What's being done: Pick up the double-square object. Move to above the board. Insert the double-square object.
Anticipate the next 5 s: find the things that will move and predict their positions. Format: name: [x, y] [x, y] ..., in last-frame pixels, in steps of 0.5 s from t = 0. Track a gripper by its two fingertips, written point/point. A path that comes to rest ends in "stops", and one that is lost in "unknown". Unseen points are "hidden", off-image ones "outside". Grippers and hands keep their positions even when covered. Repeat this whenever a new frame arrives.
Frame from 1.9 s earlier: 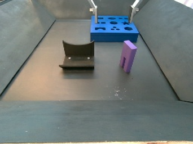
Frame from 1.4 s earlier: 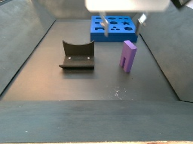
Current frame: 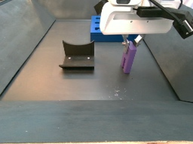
purple double-square peg: [128, 57] [129, 58] [134, 55] [145, 45] [158, 30] [172, 9] hidden hidden hidden hidden hidden
gripper: [124, 51]/[134, 51] [124, 52]/[134, 51] [130, 50]/[141, 49] [141, 37]/[153, 37] [154, 18]/[168, 18] outside outside outside outside outside outside

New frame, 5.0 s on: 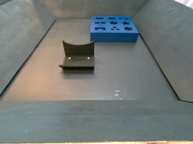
purple double-square peg: hidden hidden hidden [107, 1] [105, 6] [104, 11] [102, 12] stops
gripper: outside outside outside outside outside/[108, 1] [104, 5]/[105, 8] [102, 6]/[103, 8] [101, 6]/[102, 8] stops

